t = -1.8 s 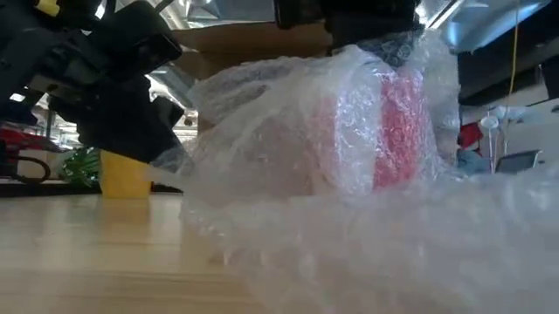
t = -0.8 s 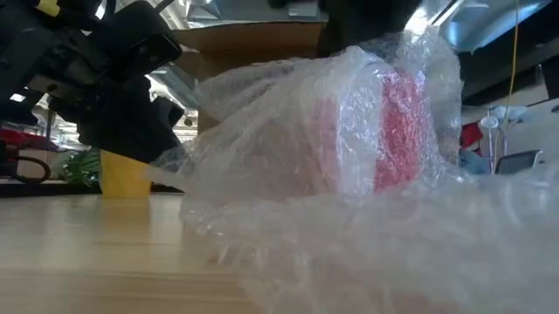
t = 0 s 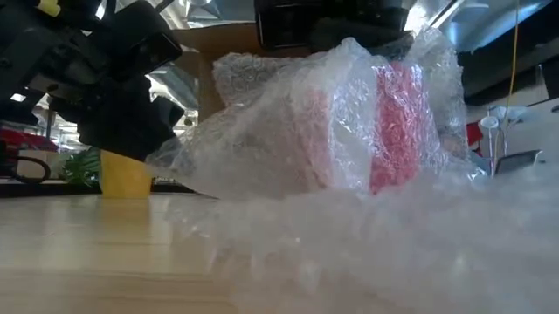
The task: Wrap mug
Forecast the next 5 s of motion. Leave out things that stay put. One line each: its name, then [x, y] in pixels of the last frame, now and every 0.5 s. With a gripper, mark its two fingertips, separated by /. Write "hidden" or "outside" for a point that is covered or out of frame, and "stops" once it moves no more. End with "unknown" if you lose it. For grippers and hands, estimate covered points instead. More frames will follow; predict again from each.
red and white mug: [361, 130] [359, 129] [360, 129] [354, 124] [349, 120] [345, 116] [347, 117] [345, 116] [344, 116] [347, 115] [359, 128]
small-bubble wrap sheet: [319, 122] [318, 121] [318, 121] [320, 118] [323, 114] [325, 110] [328, 109] [327, 108] [325, 108] [323, 111] [327, 119]
large-bubble wrap sheet: [393, 245] [393, 245] [393, 245] [390, 240] [387, 234] [384, 230] [384, 230] [384, 230] [383, 229] [381, 227] [396, 243]
left gripper: [189, 173]/[194, 162] [189, 173]/[194, 162] [189, 173]/[194, 162] [195, 160]/[200, 150] [201, 147]/[206, 139] [206, 137]/[211, 129] stops
right gripper: [365, 109]/[387, 105] [345, 83]/[371, 78] [332, 59]/[351, 54] [338, 72]/[360, 67] [344, 85]/[369, 81] [347, 89]/[373, 85] [335, 55]/[357, 52] [333, 55]/[357, 51] [340, 77]/[365, 72] [348, 100]/[372, 96] [353, 84]/[382, 79]

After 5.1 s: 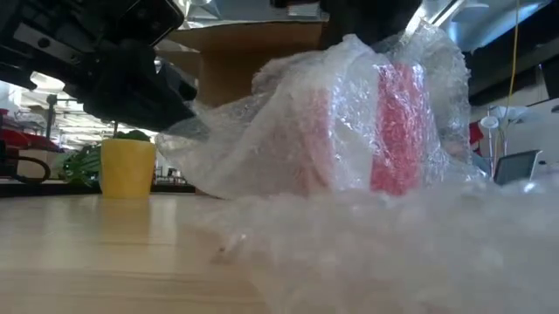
red and white mug: [362, 131] [362, 131] [362, 131] [362, 131] [362, 130] [361, 129] [358, 125] [371, 121] [392, 129] [396, 128] [393, 123]
small-bubble wrap sheet: [328, 120] [328, 117] [328, 116] [328, 116] [329, 116] [332, 115] [337, 109] [358, 103] [385, 111] [389, 119] [379, 119]
large-bubble wrap sheet: [400, 247] [400, 247] [400, 247] [400, 245] [400, 244] [400, 243] [400, 242] [418, 244] [422, 248] [419, 247] [411, 242]
left gripper: [206, 140]/[211, 131] [205, 141]/[210, 133] [203, 147]/[207, 139] [204, 146]/[209, 137] [204, 144]/[209, 136] [203, 145]/[207, 136] [234, 113]/[238, 103] [286, 136]/[293, 123] [307, 141]/[313, 128] [307, 148]/[315, 136] [295, 162]/[304, 151]
right gripper: [354, 78]/[384, 74] [380, 48]/[402, 42] [428, 48]/[476, 52] [432, 87]/[470, 111] [422, 85]/[446, 102] [419, 74]/[433, 85] [389, 48]/[404, 49] [389, 22]/[406, 22] [397, 50]/[417, 48] [406, 88]/[428, 85] [405, 107]/[427, 106]

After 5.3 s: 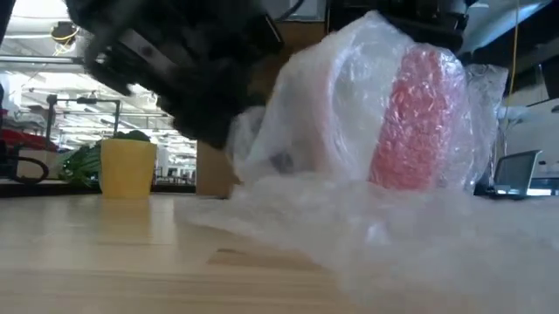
red and white mug: [393, 119] [396, 113] [415, 135] [412, 133] [414, 132] [417, 132] [415, 132] [417, 134] [431, 135] [431, 134] [417, 135]
small-bubble wrap sheet: [374, 113] [376, 113] [405, 137] [402, 135] [403, 134] [404, 134] [404, 133] [409, 135] [425, 134] [431, 133] [424, 133]
large-bubble wrap sheet: [406, 240] [411, 242] [419, 229] [419, 227] [419, 227] [419, 227] [420, 228] [424, 233] [429, 237] stops
left gripper: [285, 172]/[293, 162] [325, 187]/[334, 177] [345, 208]/[353, 199] [330, 208]/[339, 200] [328, 208]/[337, 200] [326, 209]/[335, 200] [328, 210]/[337, 201] [334, 208]/[343, 199] [351, 201]/[359, 192] [358, 197]/[365, 188] [345, 198]/[353, 189]
right gripper: [404, 105]/[425, 105] [402, 87]/[424, 87] [411, 118]/[432, 115] [409, 115]/[431, 113] [411, 114]/[433, 112] [414, 112]/[436, 110] [413, 105]/[435, 102] [407, 76]/[426, 73] [425, 89]/[444, 86] [438, 113]/[460, 111] [421, 93]/[445, 92]

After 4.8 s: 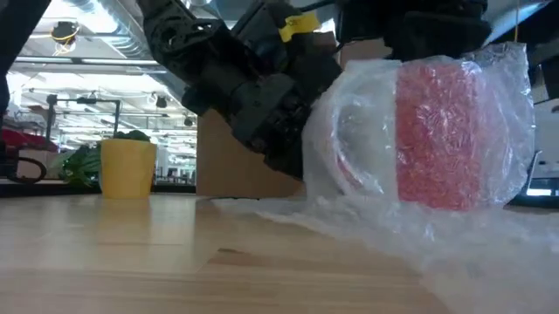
red and white mug: [416, 134] [418, 135] [418, 135] [420, 135] [421, 135] [417, 139] [414, 140] [411, 139] [403, 138] [399, 138] [398, 138]
large-bubble wrap sheet: [430, 239] [430, 239] [430, 239] [429, 238] [424, 242] [416, 252] [412, 255] stops
left gripper: [348, 197]/[355, 188] [343, 199]/[351, 190] [342, 199]/[350, 191] [340, 203]/[348, 194] [341, 210]/[349, 202] [351, 207]/[359, 199] [359, 195]/[366, 186] [346, 199]/[354, 189] [323, 207]/[332, 198] [326, 210]/[334, 203] [328, 212]/[337, 205]
right gripper: [428, 106]/[450, 105] [409, 73]/[432, 71] [400, 51]/[418, 49] [406, 61]/[428, 59] [419, 96]/[444, 94] [420, 98]/[444, 96] [400, 66]/[422, 63] [401, 63]/[421, 59] [408, 94]/[434, 92] [403, 76]/[423, 73] [397, 66]/[420, 63]

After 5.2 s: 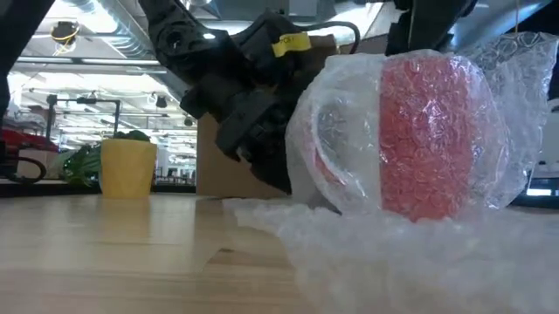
red and white mug: [398, 138] [398, 138] [404, 129] [414, 118] [426, 88] [435, 33] [410, 16] [390, 8] [376, 3] [384, 4] [376, 7]
small-bubble wrap sheet: [418, 131] [418, 131] [415, 126] [419, 118] [424, 91] [419, 43] [405, 20] [388, 8] [373, 4] [376, 5] [358, 9]
large-bubble wrap sheet: [412, 254] [411, 254] [412, 245] [413, 239] [413, 235] [411, 230] stops
left gripper: [328, 212]/[337, 205] [328, 212]/[337, 205] [328, 212]/[337, 205] [328, 211]/[337, 204] [322, 183]/[333, 168] [305, 114]/[323, 80] outside outside outside outside [190, 21]/[204, 9]
right gripper: [397, 72]/[424, 70] [402, 87]/[430, 85] [399, 104]/[426, 102] [400, 105]/[426, 104] [404, 94]/[430, 92] outside outside outside outside outside outside

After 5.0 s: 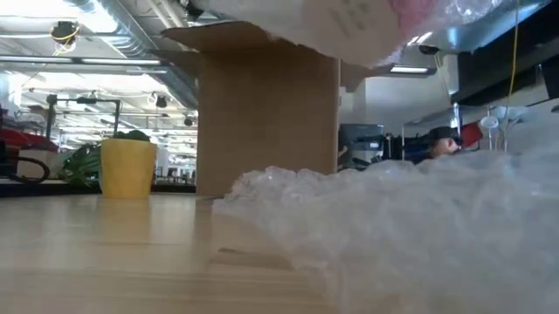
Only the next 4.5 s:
red and white mug: [376, 7] hidden hidden hidden [285, 17] hidden hidden hidden hidden hidden
small-bubble wrap sheet: [358, 9] hidden hidden [279, 2] [281, 17] hidden hidden hidden hidden hidden
left gripper: [190, 21]/[204, 9] [185, 70]/[185, 28] [165, 125]/[170, 92] [152, 114]/[165, 84] [164, 99]/[174, 70] [174, 109]/[178, 81] [177, 124]/[177, 89] [177, 124]/[177, 89] [174, 124]/[175, 88] [169, 123]/[172, 87]
right gripper: outside outside outside outside [314, 31]/[339, 26] [289, 71]/[307, 75] [293, 71]/[311, 75] [293, 57]/[316, 60] [293, 48]/[319, 51] outside

